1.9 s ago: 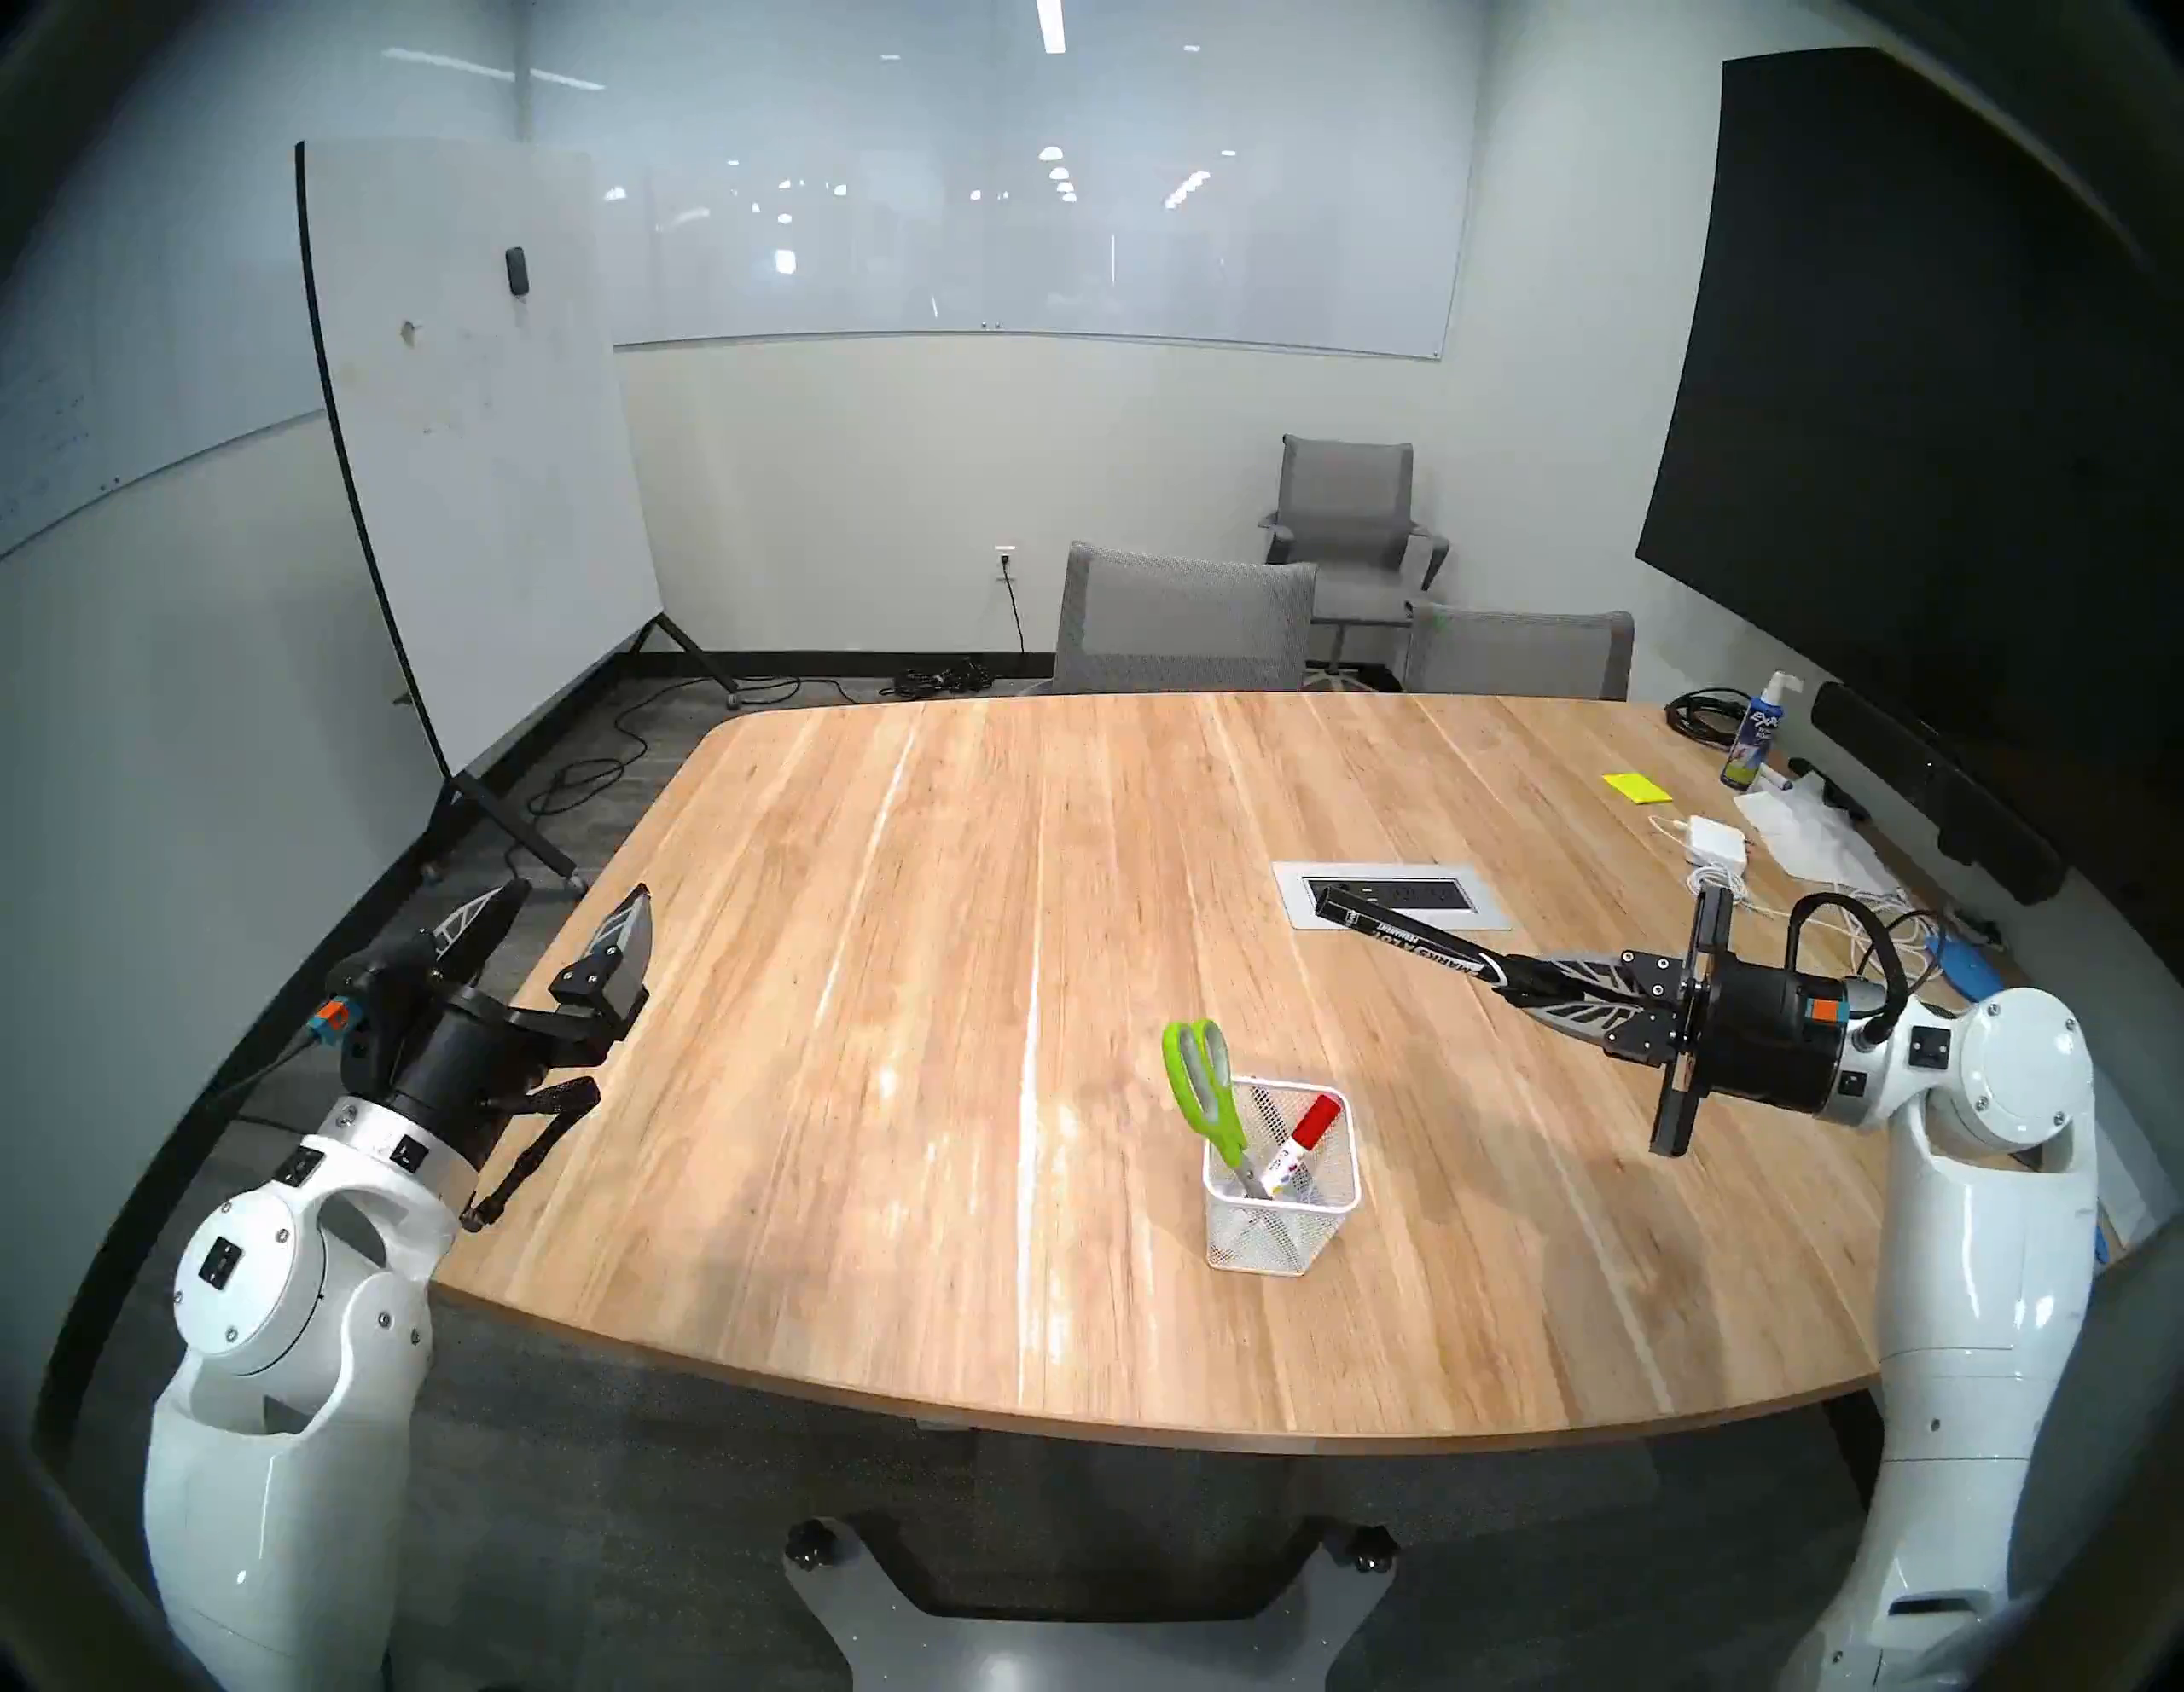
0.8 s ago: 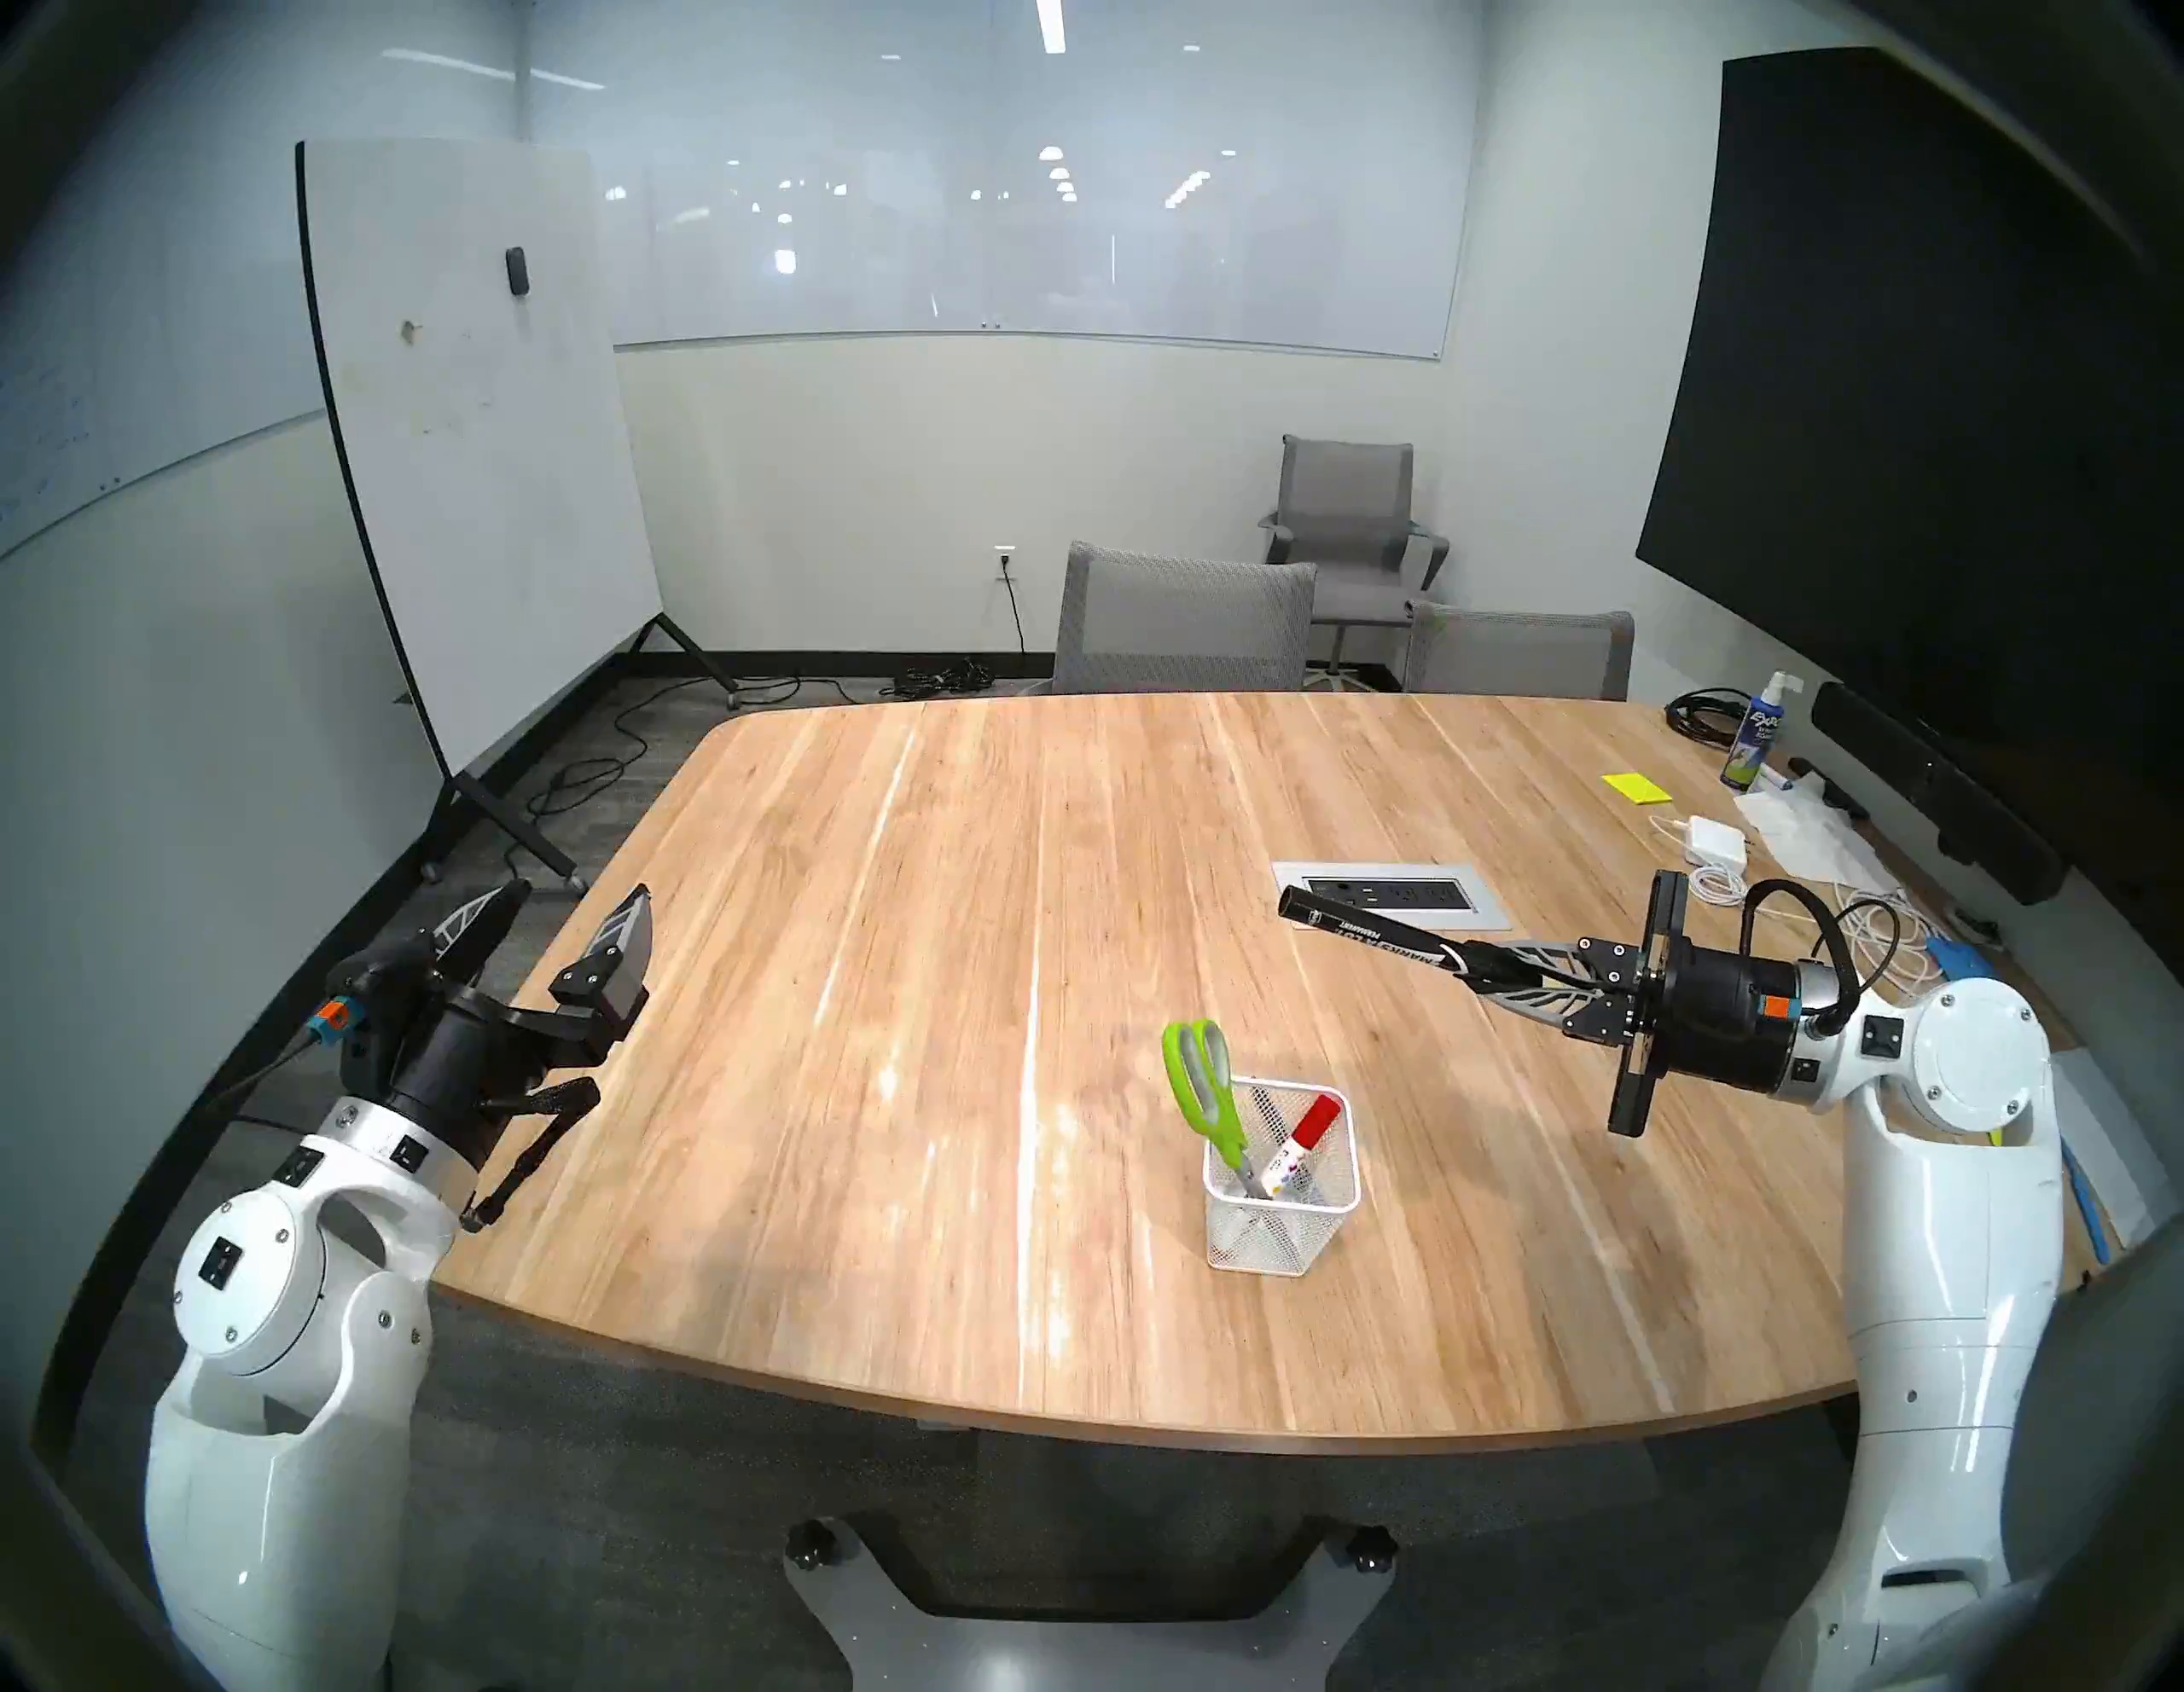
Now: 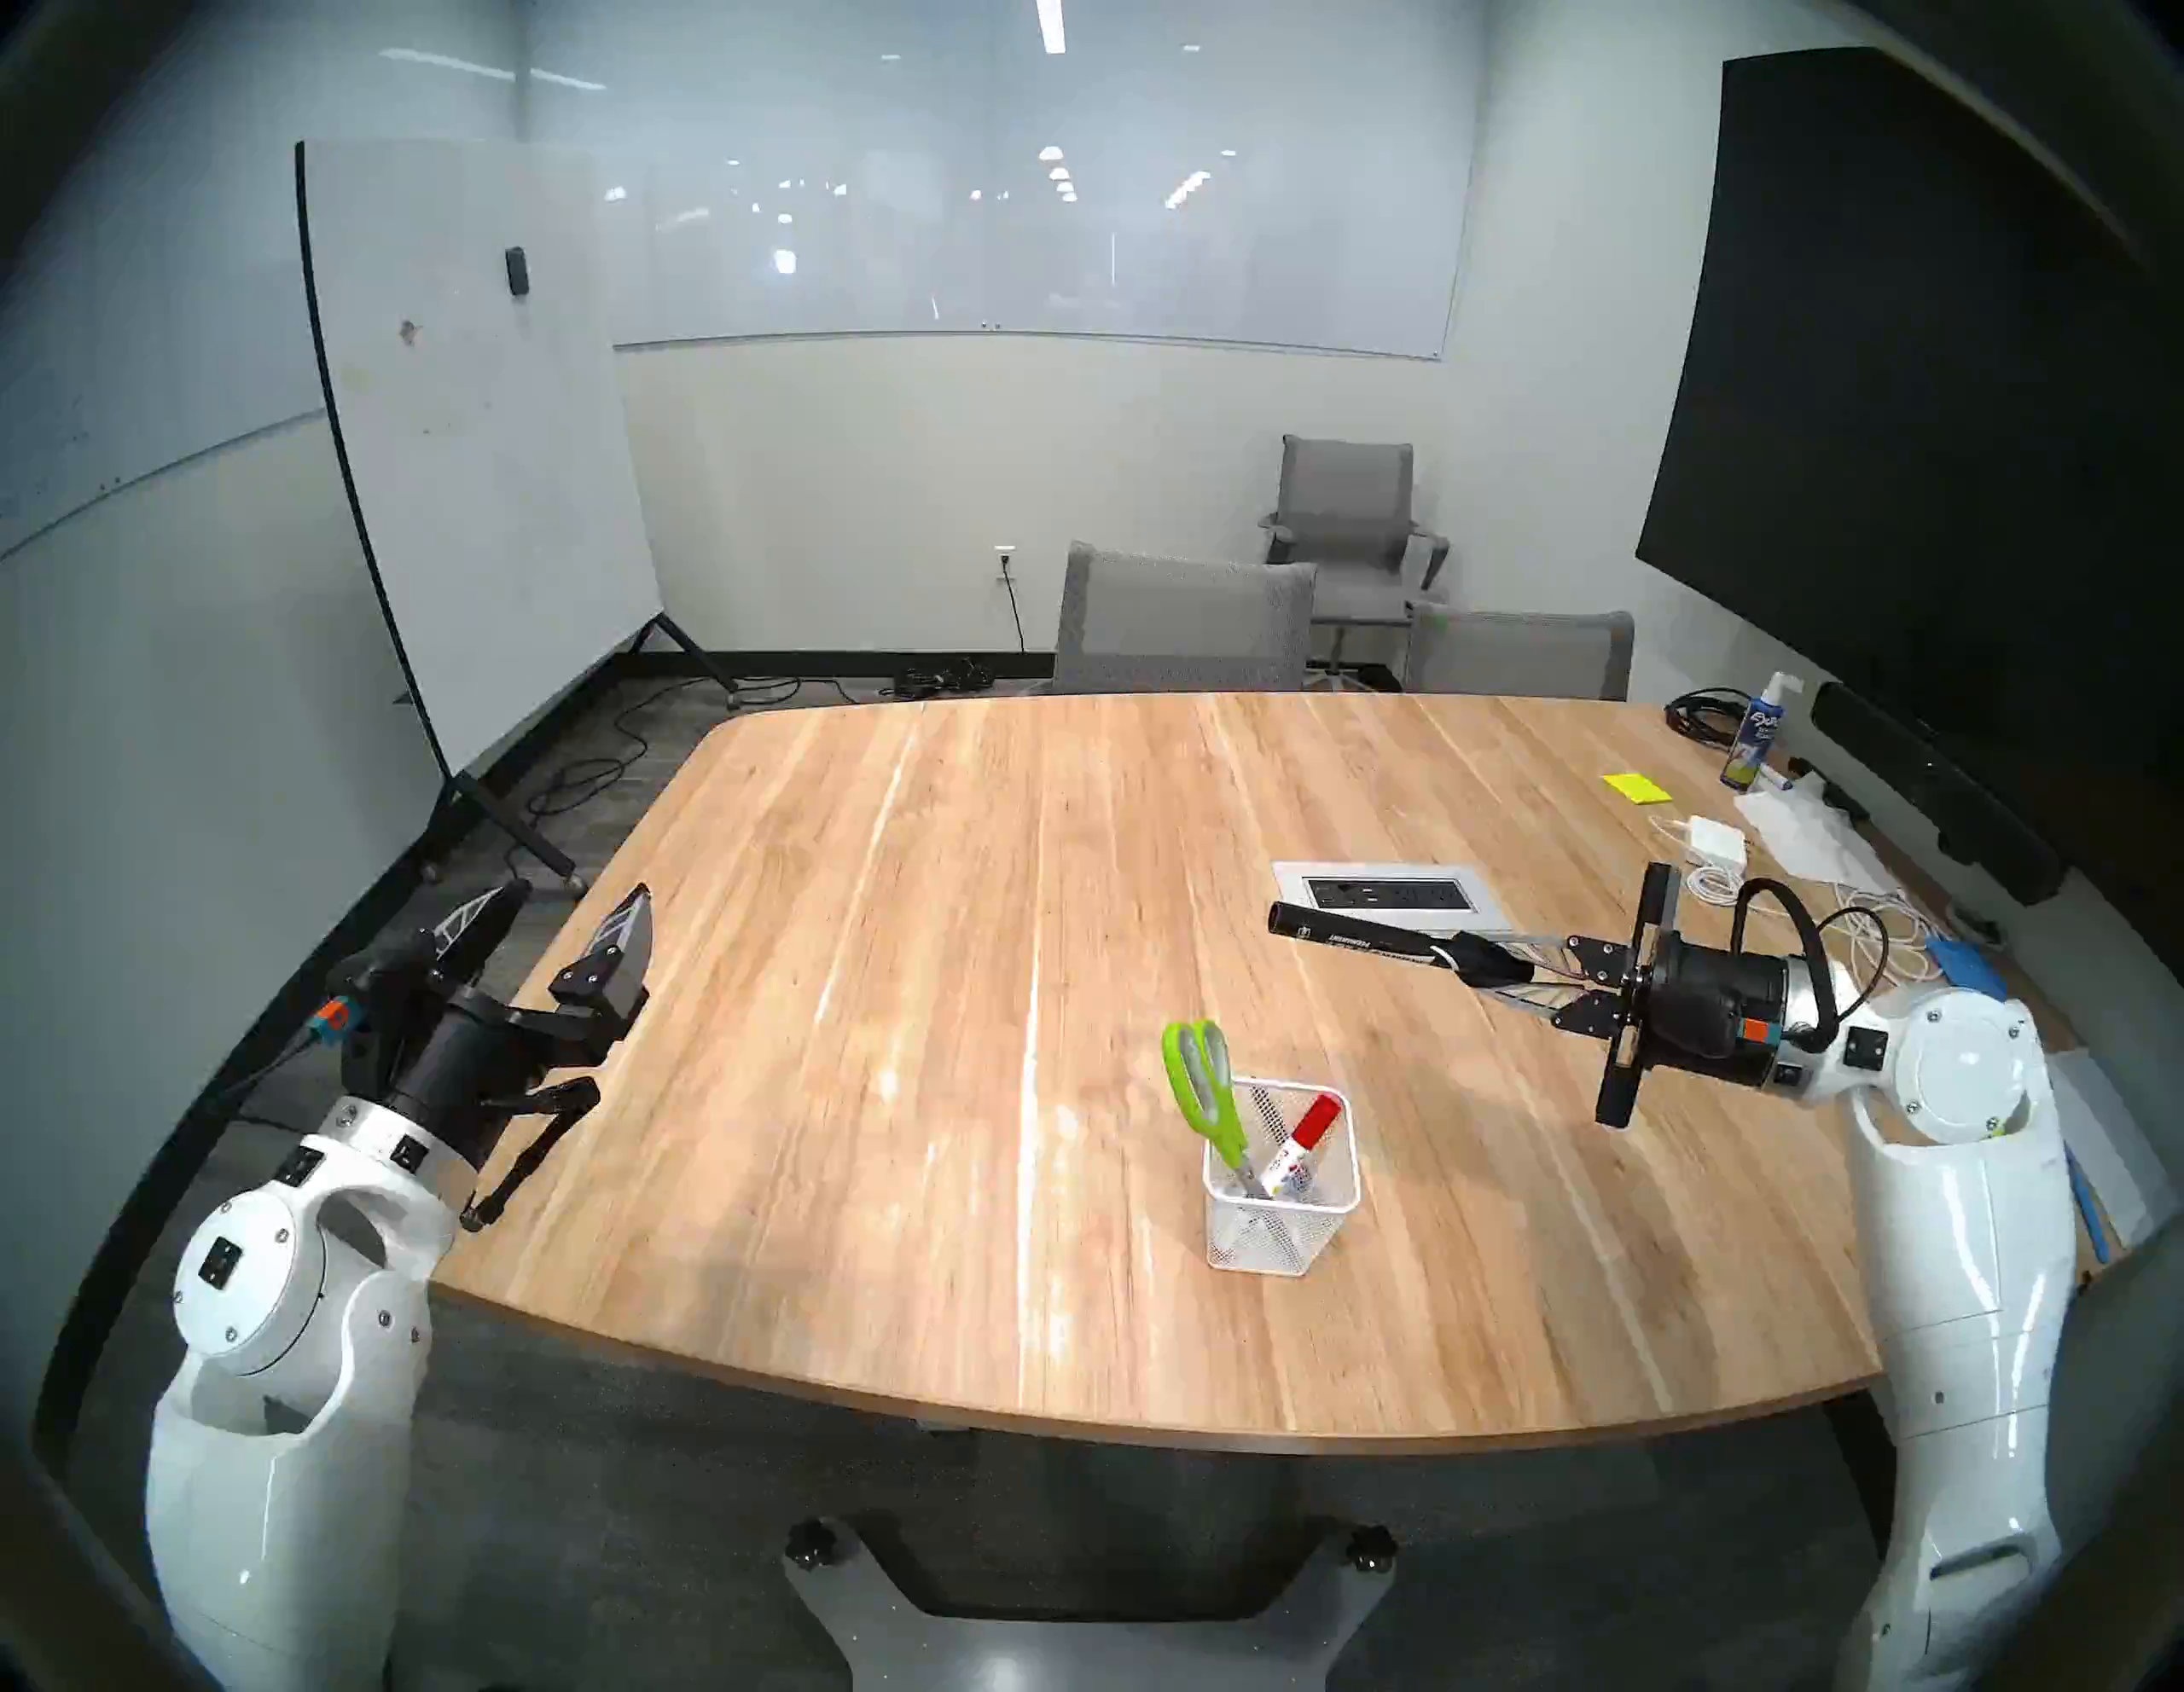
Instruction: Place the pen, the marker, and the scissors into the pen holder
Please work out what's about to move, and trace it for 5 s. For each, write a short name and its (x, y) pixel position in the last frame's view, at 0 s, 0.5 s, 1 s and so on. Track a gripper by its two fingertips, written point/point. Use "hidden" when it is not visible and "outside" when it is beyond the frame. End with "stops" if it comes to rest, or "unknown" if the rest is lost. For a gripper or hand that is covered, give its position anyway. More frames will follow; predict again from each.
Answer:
black marker: (1365, 938) (1365, 952) (1379, 969) (1384, 970) (1381, 956) (1370, 952) (1353, 961) (1344, 967) (1344, 985) (1343, 1012) (1338, 1021)
robot's right gripper: (1465, 951)/(1462, 964) (1467, 956)/(1465, 967) (1478, 968)/(1477, 980) (1486, 965)/(1485, 977) (1481, 939)/(1481, 951) (1467, 917)/(1467, 925) (1448, 915)/(1448, 922) (1438, 906)/(1438, 913) (1432, 915)/(1434, 922) (1422, 936)/(1424, 941) (1407, 935)/(1410, 940)

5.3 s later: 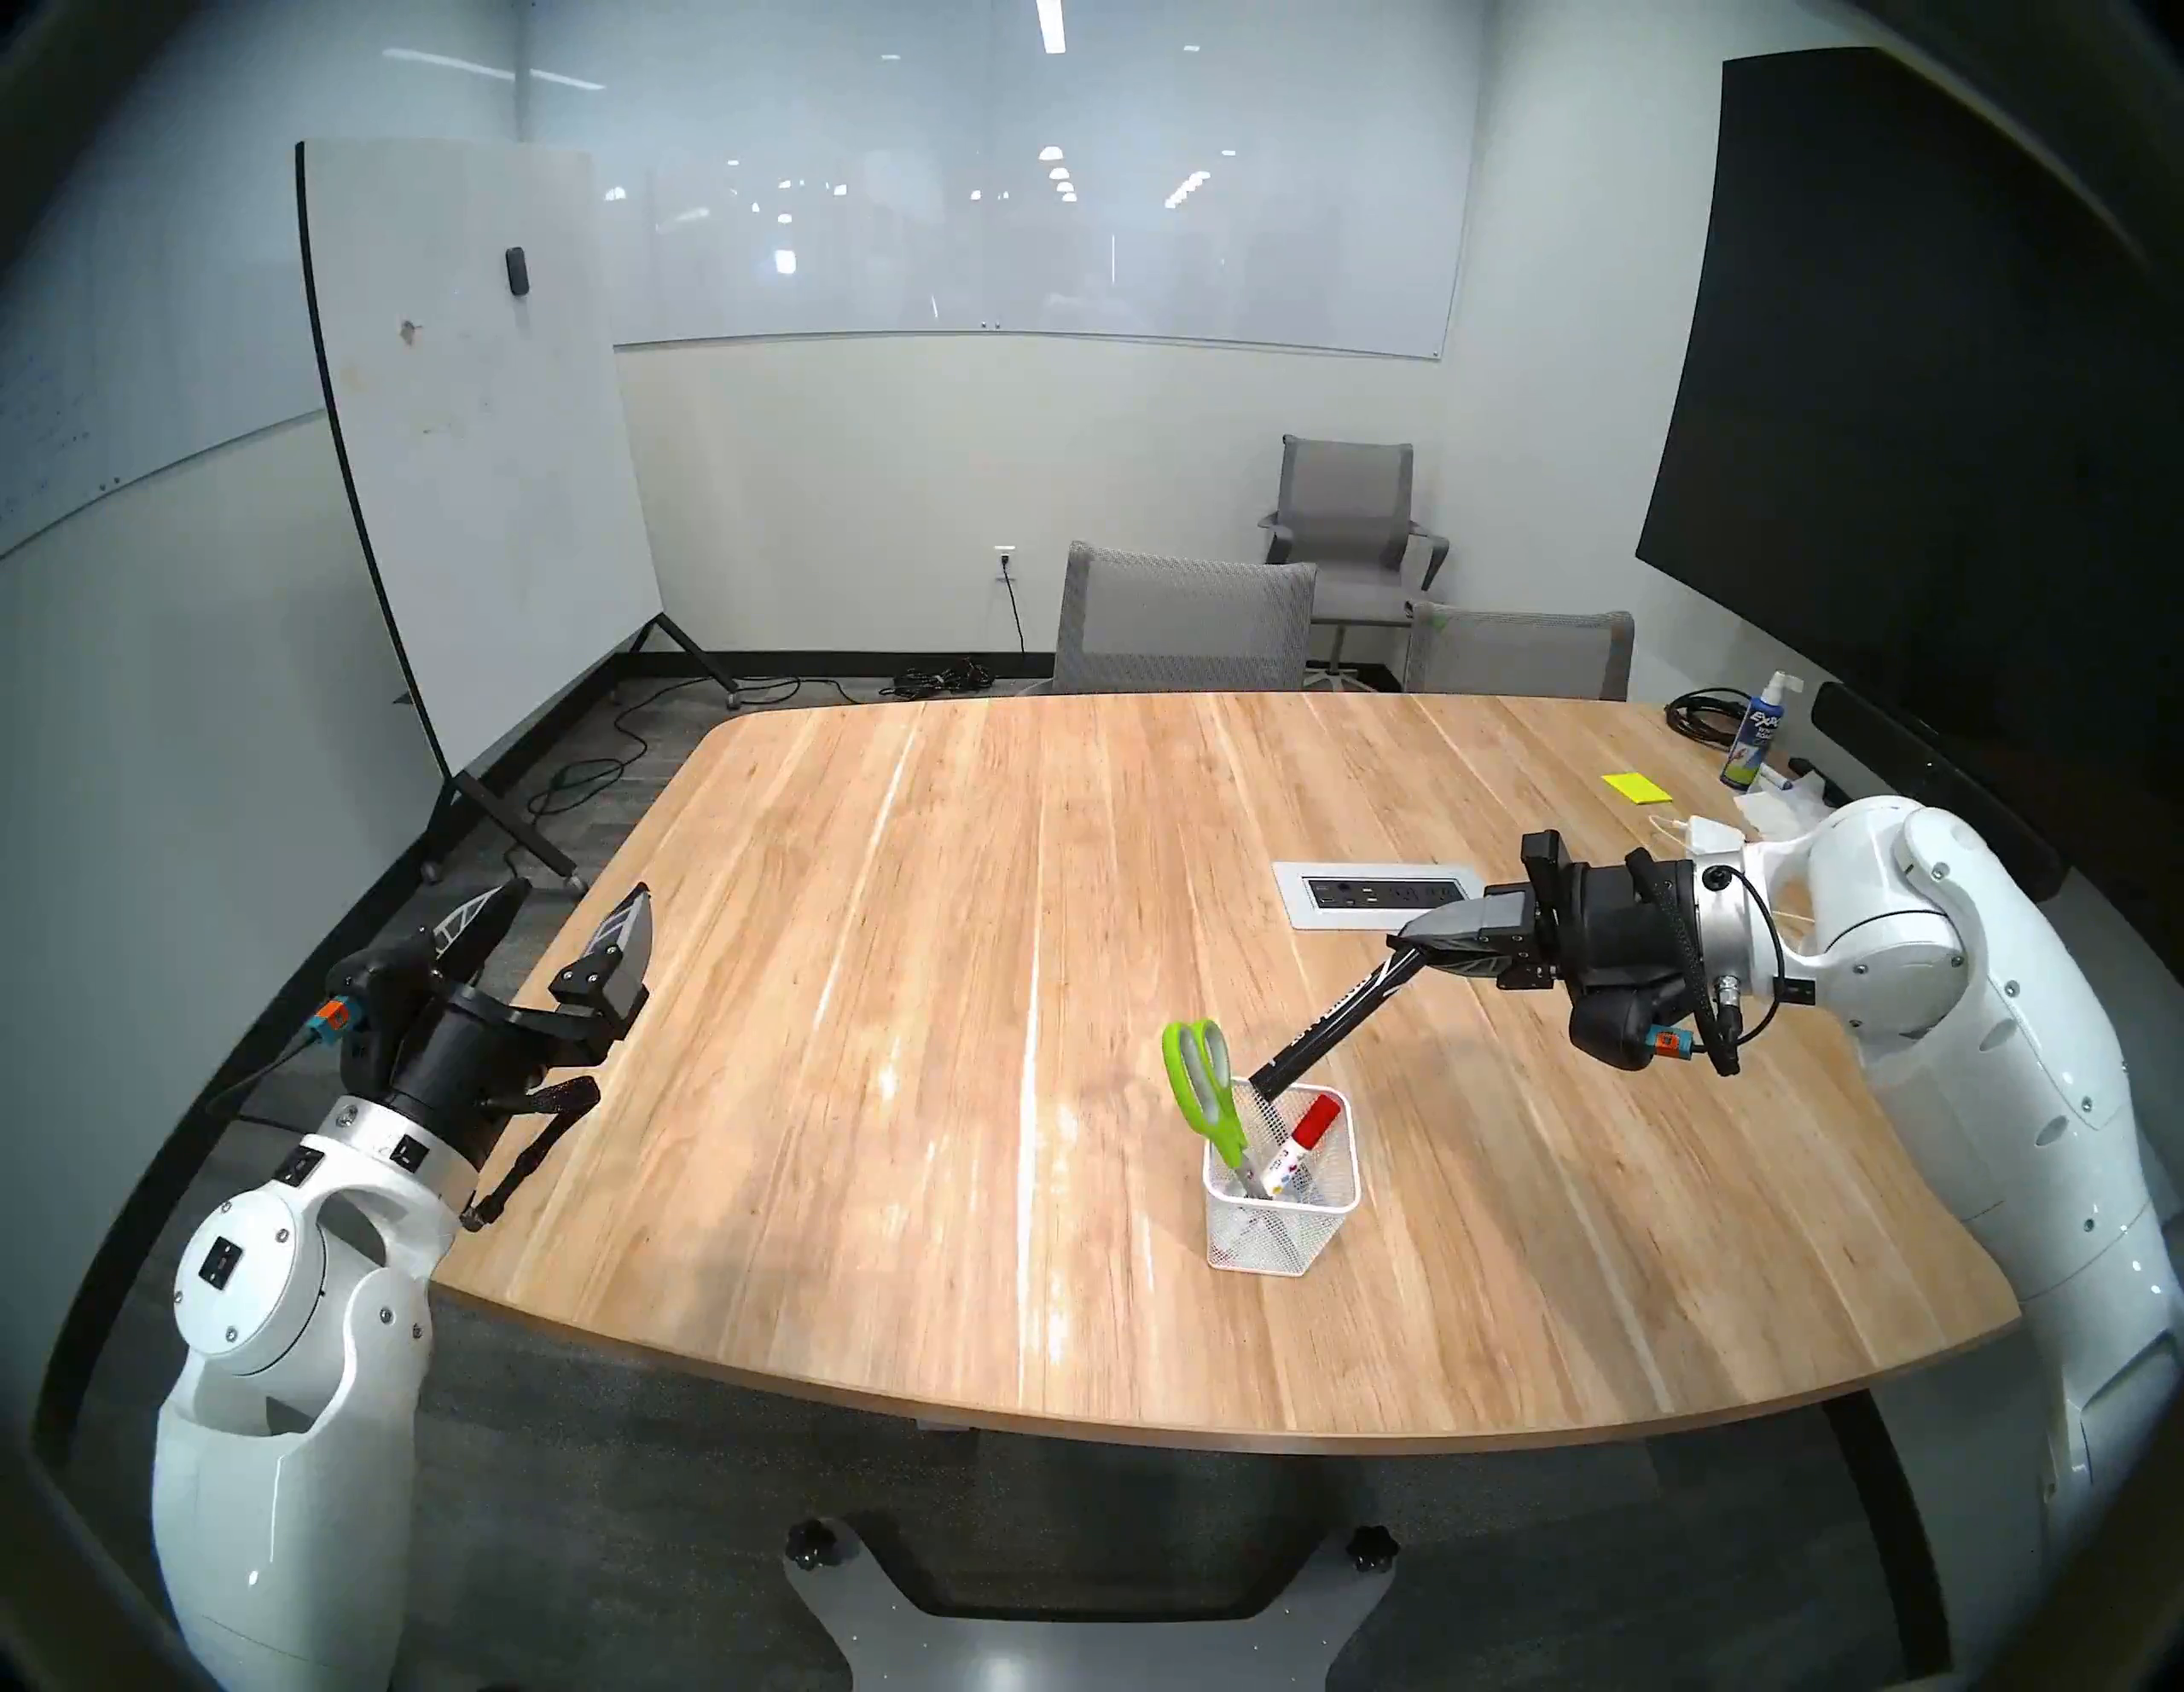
black marker: (1334, 1027) (1333, 1047) (1326, 1075) (1321, 1095) (1318, 1122) (1312, 1148) (1305, 1175) (1297, 1201) (1291, 1188) stops
white mesh pen holder: (1280, 1180) (1280, 1180) (1280, 1180) (1280, 1180) (1282, 1193) (1282, 1205) (1279, 1218) (1276, 1231) stops
white marker with red cap: (1283, 1167) (1283, 1167) (1283, 1167) (1283, 1167) (1288, 1179) (1291, 1190) (1292, 1200) (1293, 1211) stops
robot's right gripper: (1399, 934)/(1401, 939) (1389, 950)/(1392, 953) (1368, 971)/(1371, 973) (1355, 987)/(1358, 989) (1336, 1009)/(1339, 1009) (1319, 1040)/(1323, 1038) (1307, 1056)/(1310, 1053) (1293, 1107)/(1295, 1103) (1293, 1142)/(1296, 1137) (1269, 1085)/(1310, 1042) (1281, 969)/(1319, 969)

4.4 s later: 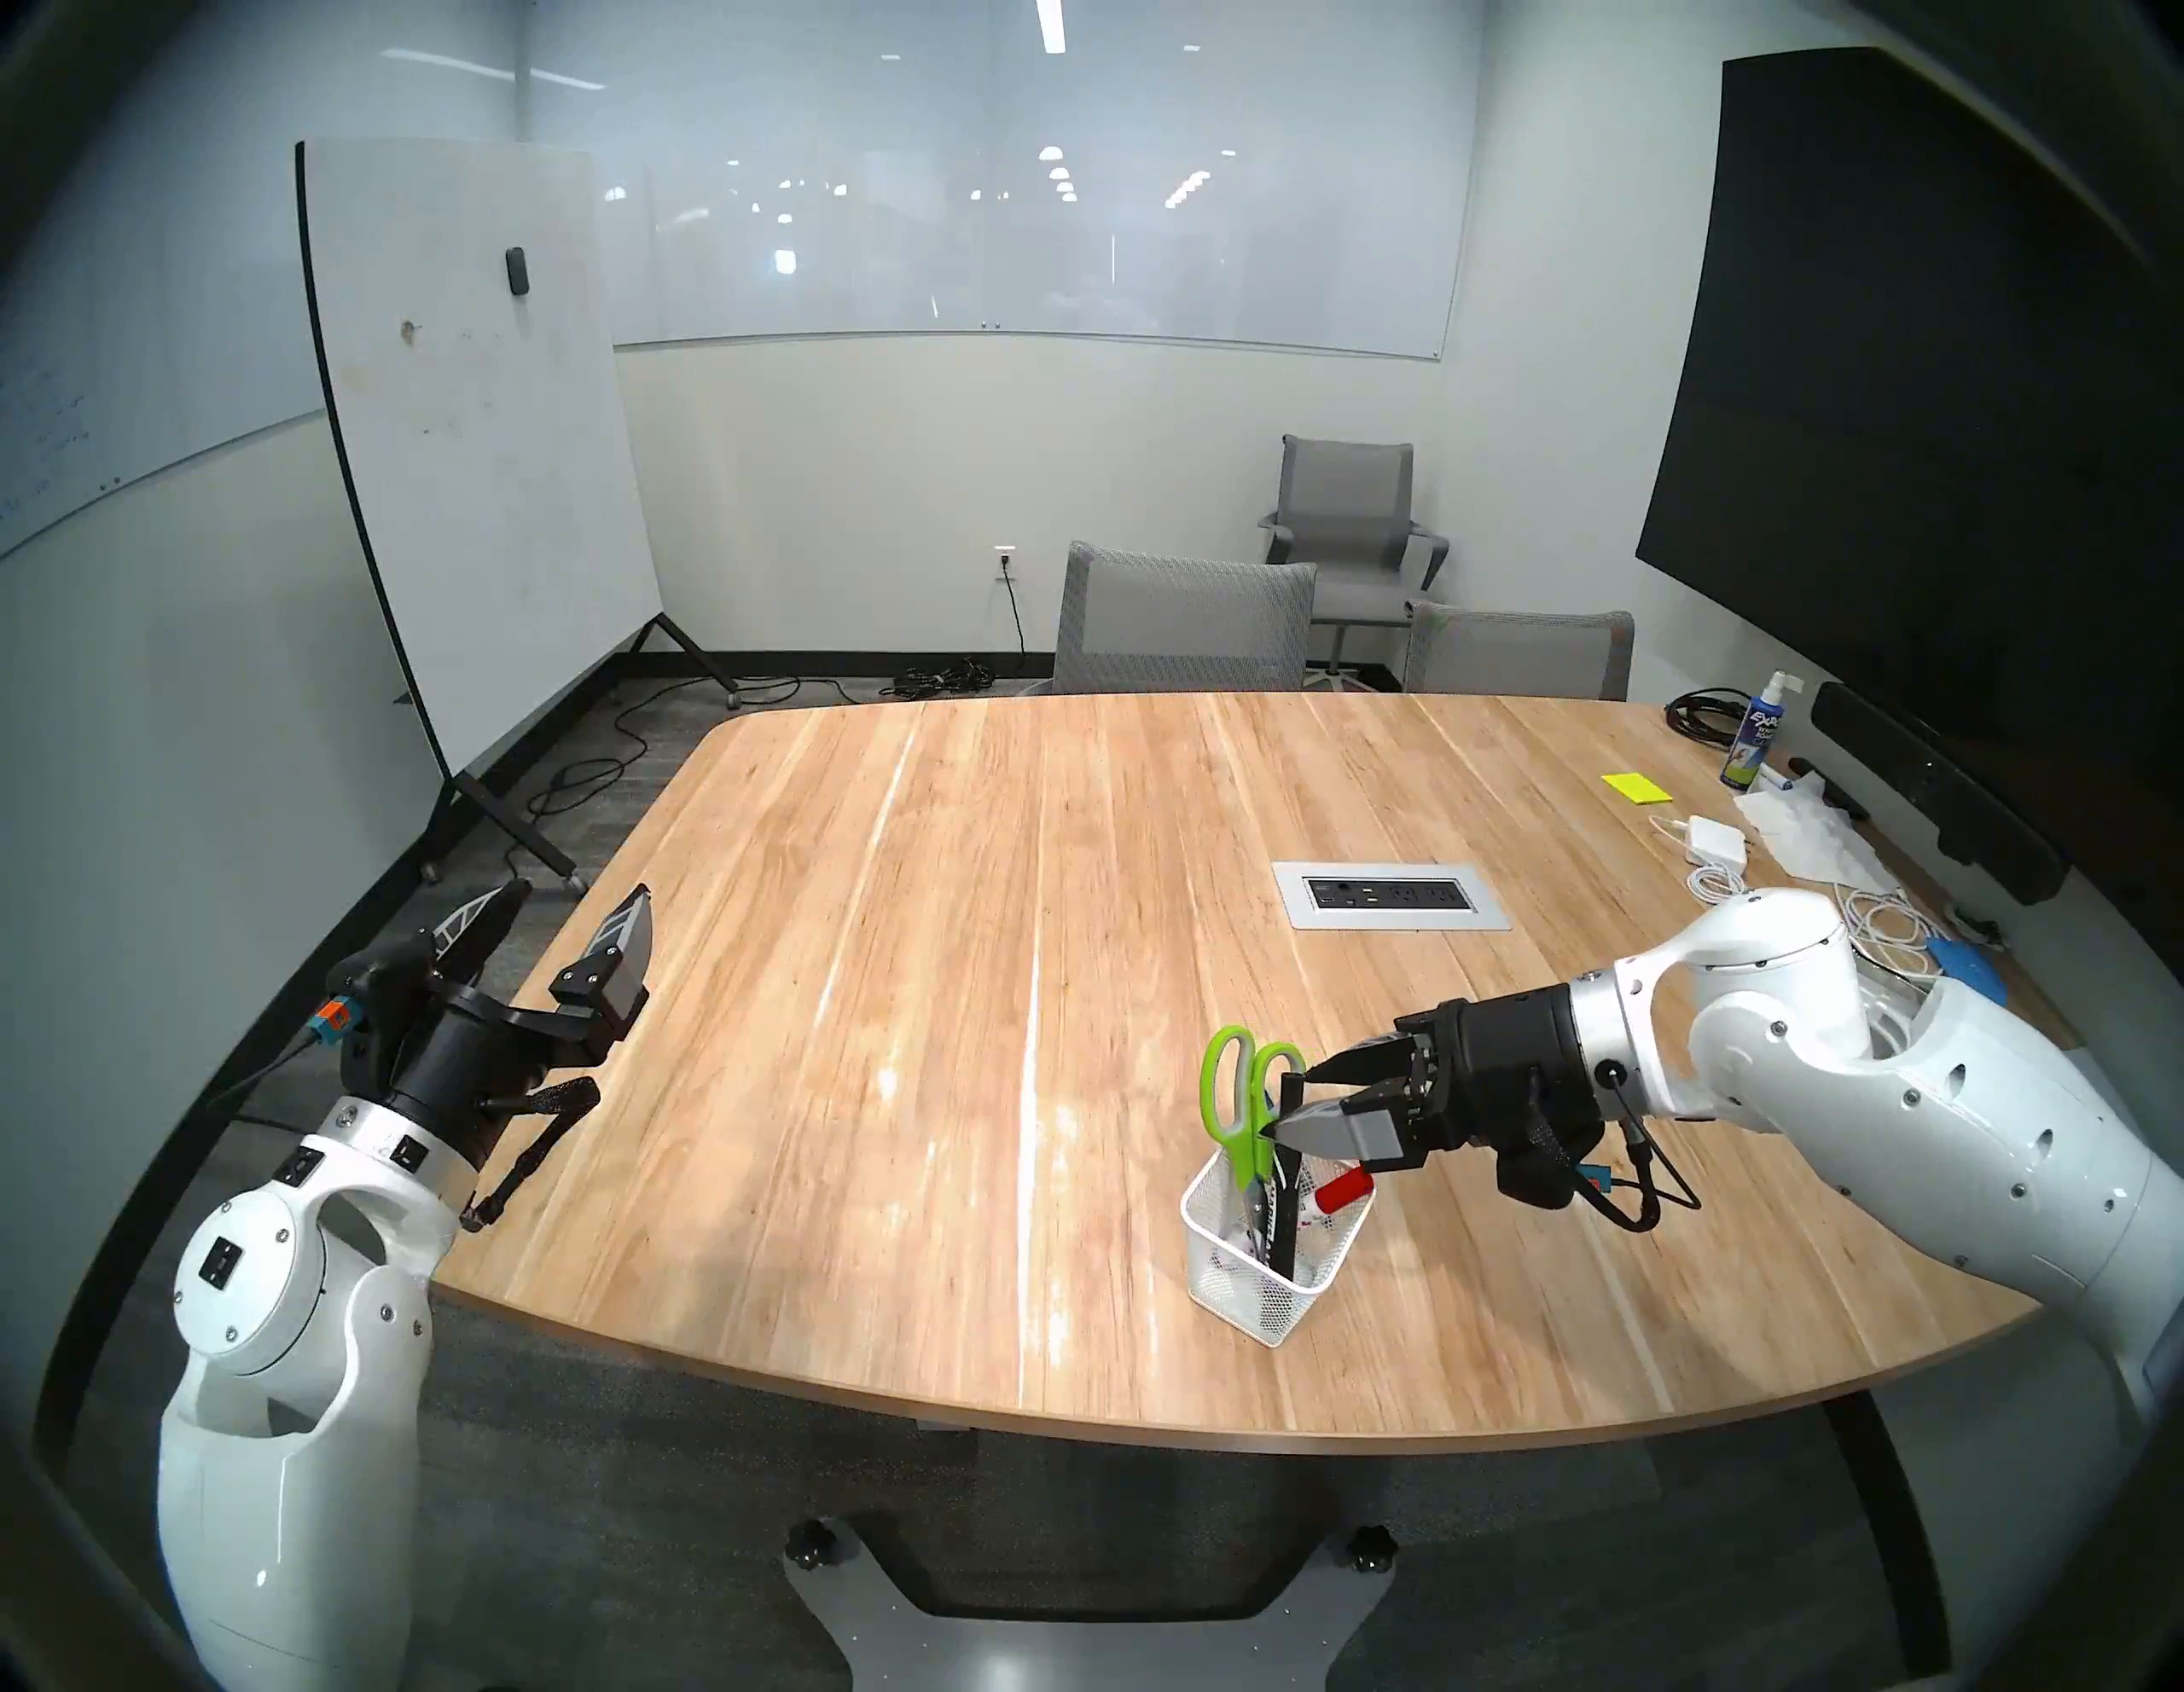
robot's right gripper: (1269, 1108)/(1309, 1059) (1280, 988)/(1320, 977) (1331, 846)/(1348, 893) (1421, 719)/(1396, 814) (1516, 636)/(1438, 753) (1595, 603)/(1491, 710) (1607, 637)/(1506, 720) (1586, 719)/(1509, 789) (1583, 814)/(1526, 877) (1518, 923)/(1464, 986) (1505, 975)/(1452, 1036)

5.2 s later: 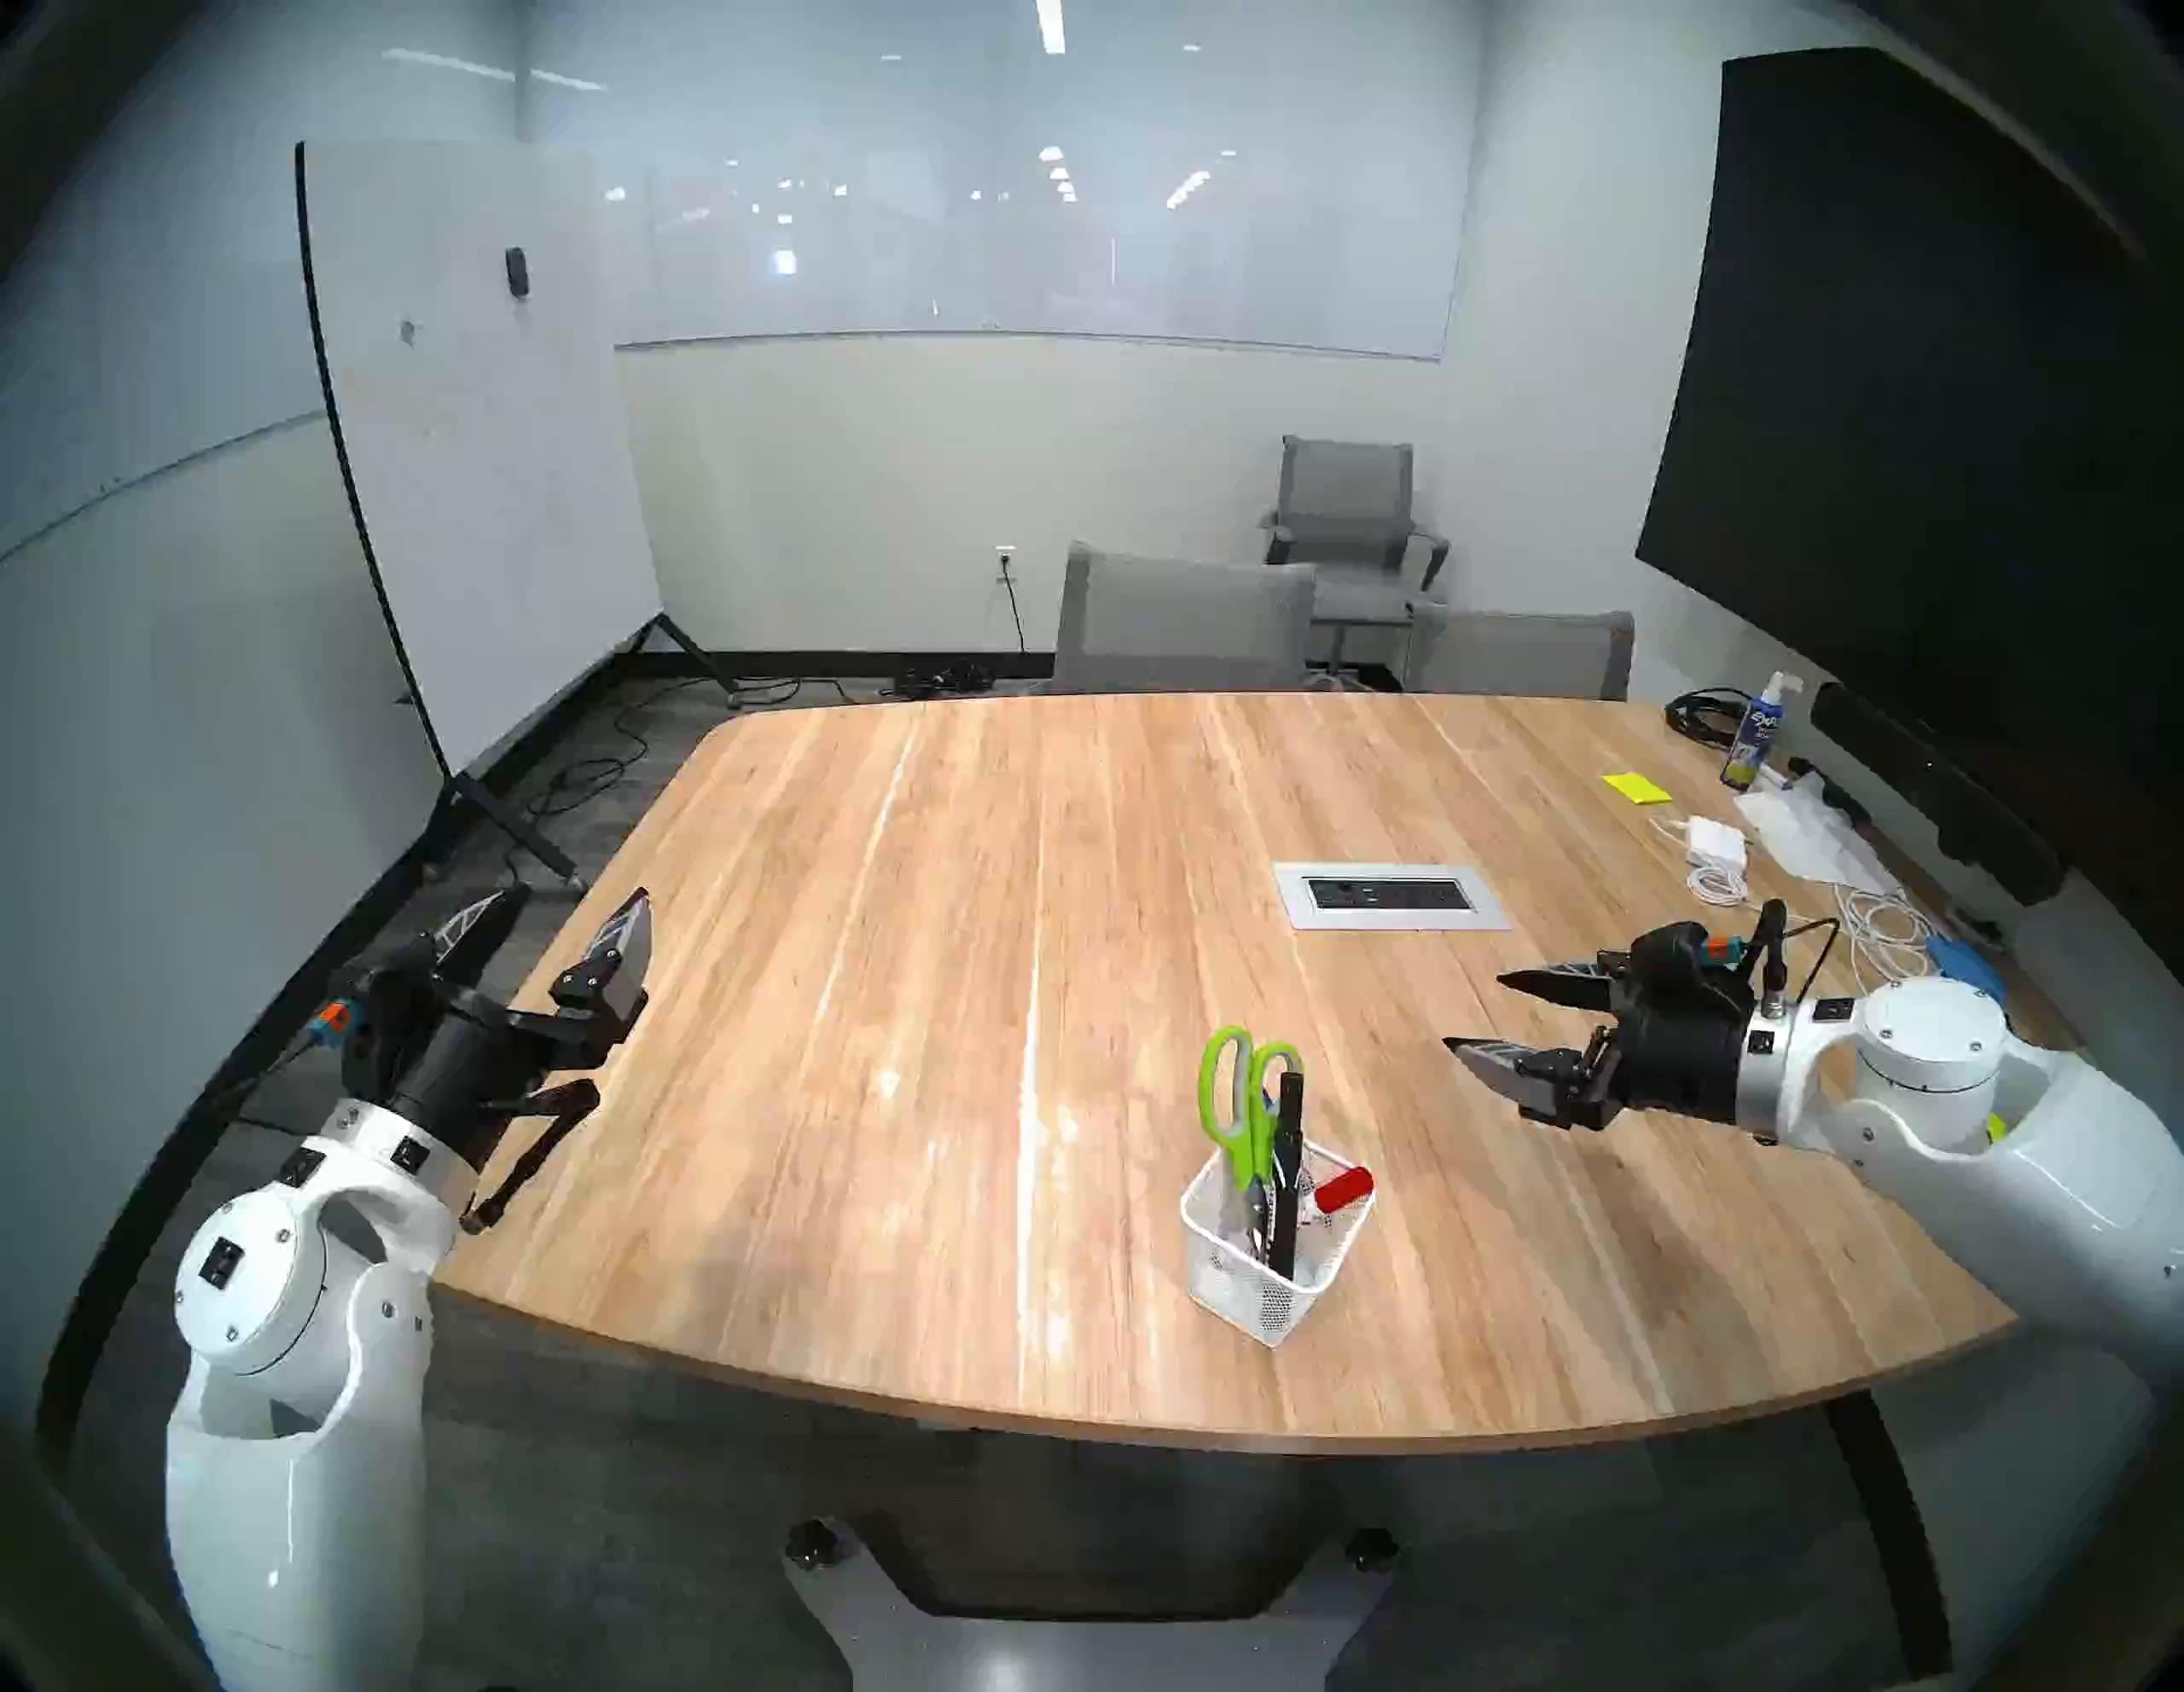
black marker: (1287, 1177) (1287, 1177) (1287, 1177) (1287, 1177) (1252, 1180) (1225, 1177) stops
white mesh pen holder: (1273, 1242) (1273, 1242) (1273, 1242) (1273, 1242) (1235, 1242) (1208, 1235) stops
green-handled scissors: (1249, 1146) (1249, 1146) (1249, 1146) (1249, 1146) (1218, 1143) (1187, 1139) stops
white marker with red cap: (1293, 1221) (1293, 1221) (1293, 1221) (1293, 1221) (1259, 1221) (1228, 1218) stops
robot's right gripper: (1502, 988)/(1450, 1048) (1463, 1066)/(1412, 1128) (1430, 1120)/(1378, 1184) (1397, 1149)/(1345, 1214) (1347, 1153)/(1294, 1219) (1340, 1114)/(1283, 1177) (1365, 1094)/(1305, 1150) (1347, 1101)/(1286, 1158) (1333, 1127)/(1273, 1183) (1336, 1134)/(1276, 1188) (1325, 1149)/(1307, 1166)

